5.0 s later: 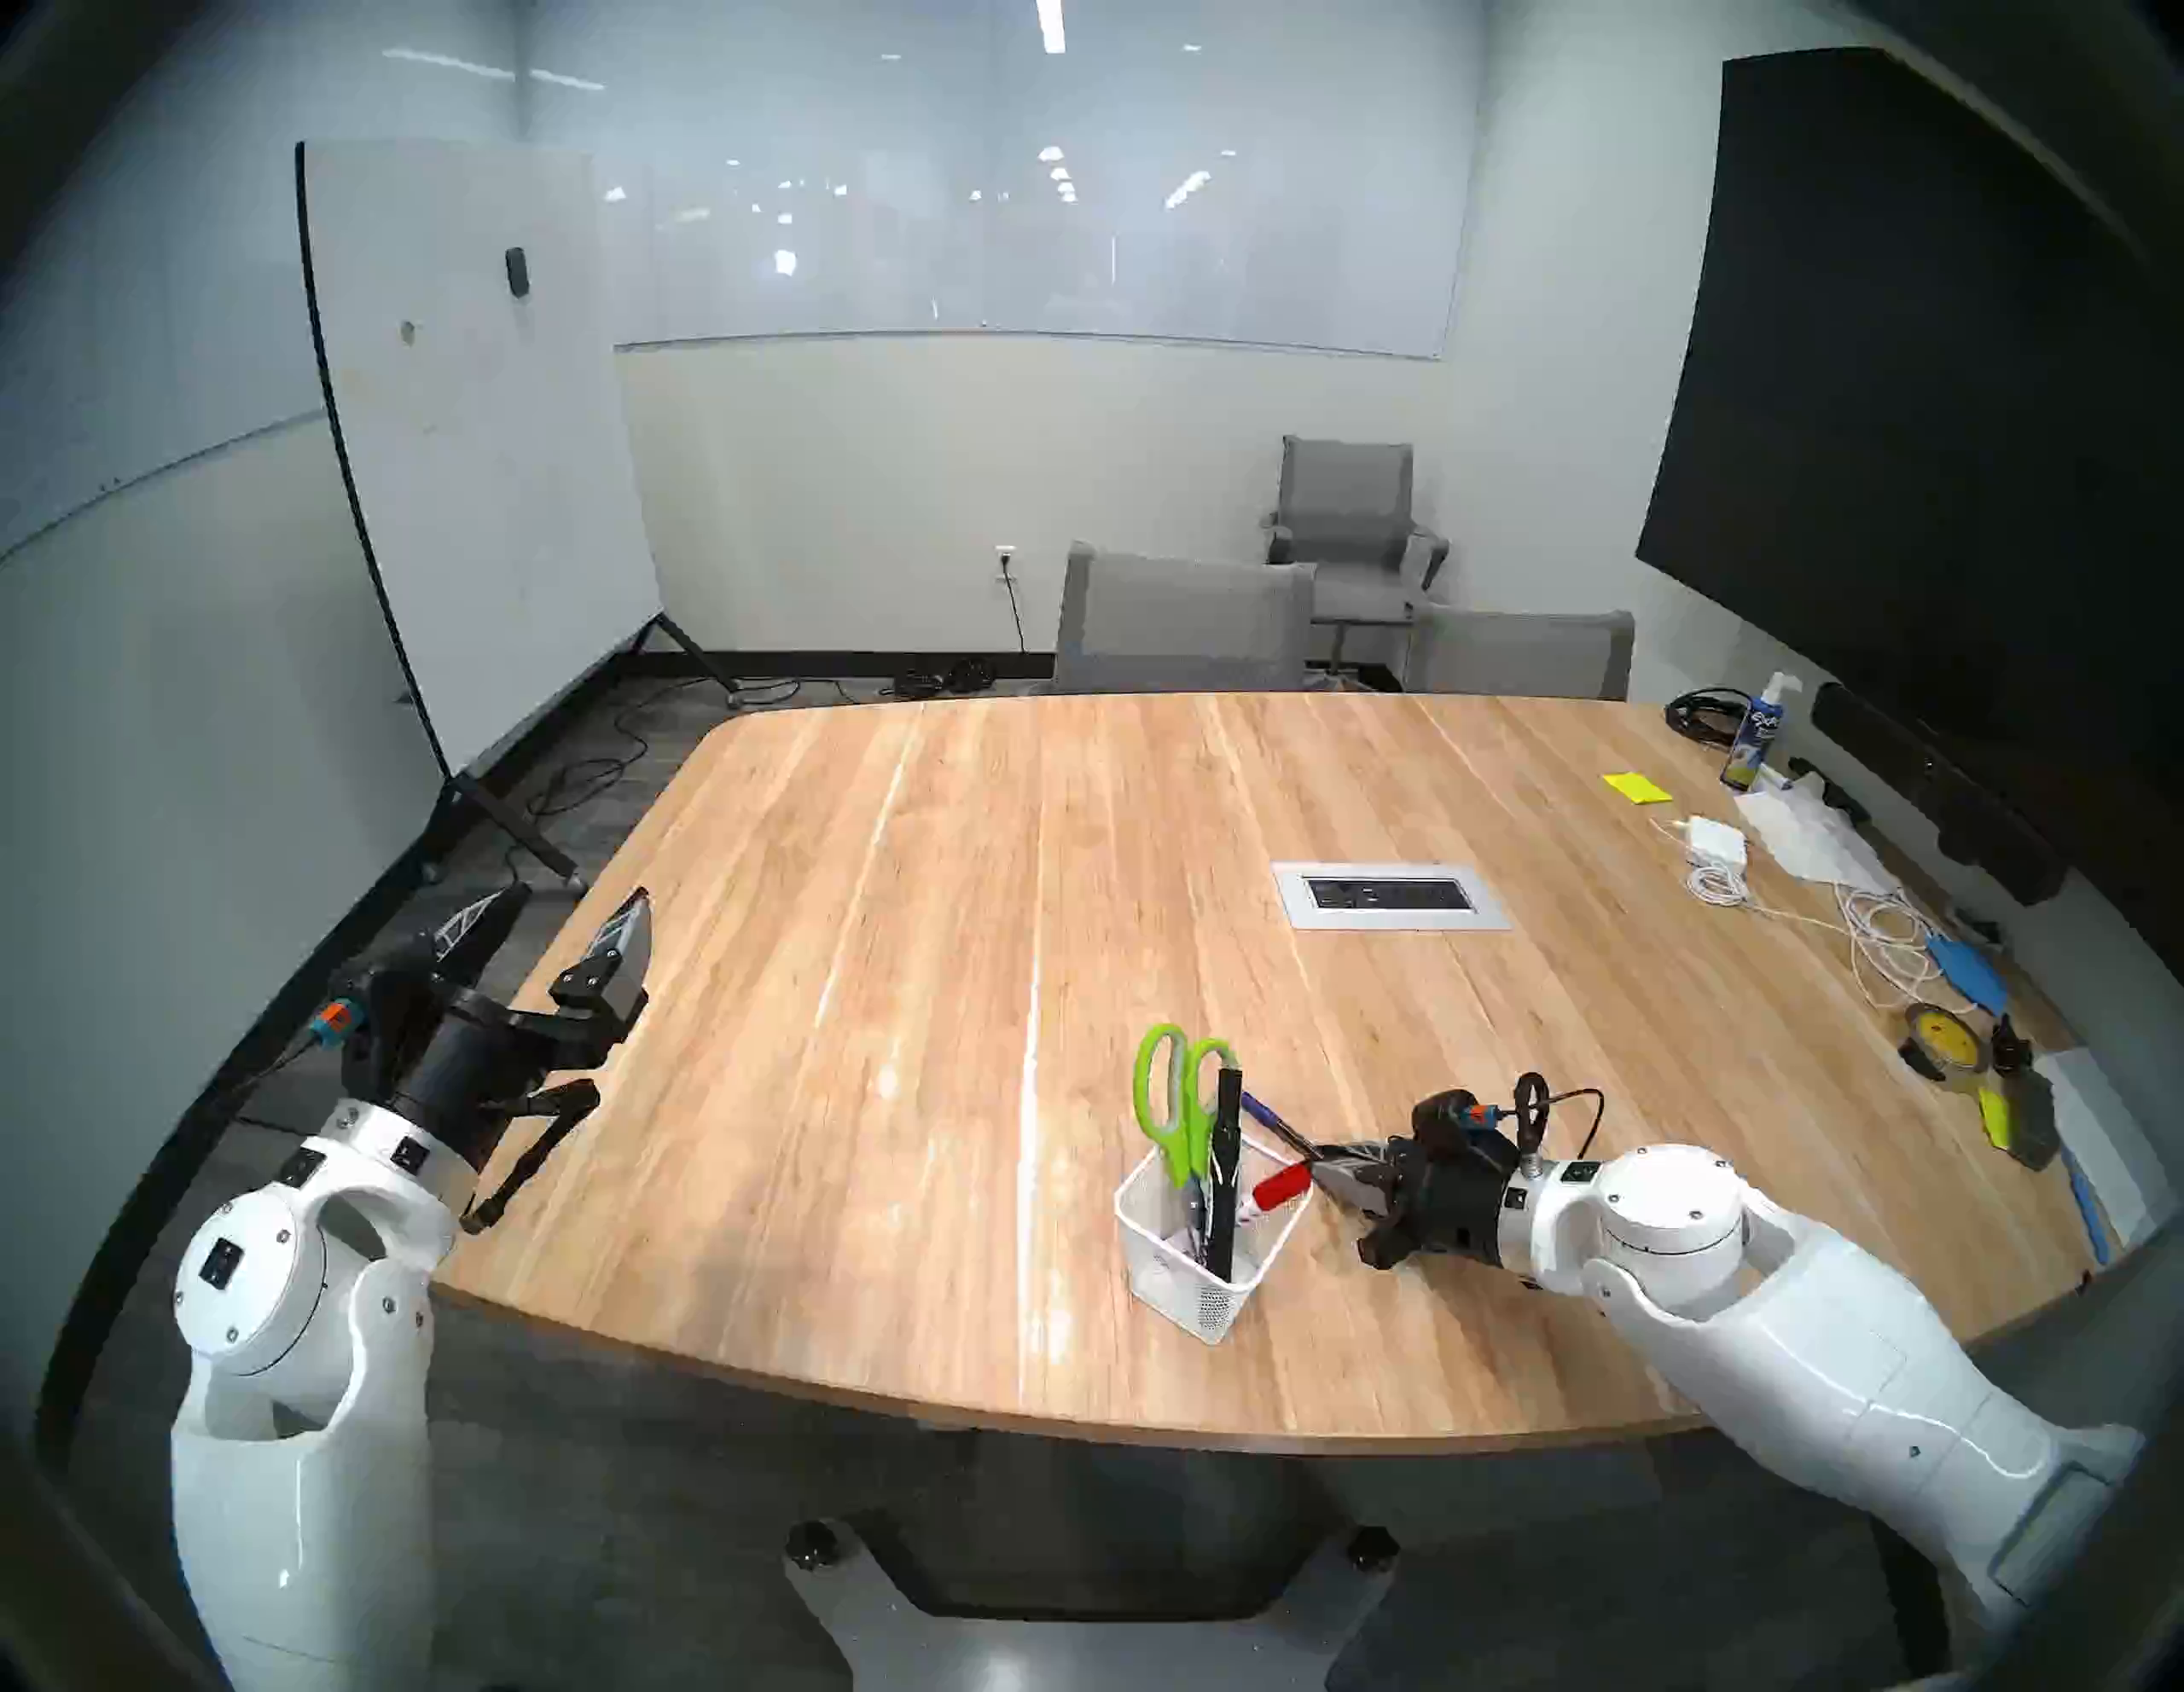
blue pen: (1297, 1143) (1324, 1101) (1361, 1064) (1405, 1030) (1423, 982) (1421, 958) (1414, 945) stops
robot's right gripper: (1325, 1149)/(1307, 1166) (1346, 1131)/(1341, 1135) (1407, 1081)/(1403, 1085) (1453, 1058)/(1452, 1061) (1476, 1003)/(1475, 1006) (1490, 971)/(1489, 975) (1469, 965)/(1469, 969) stops

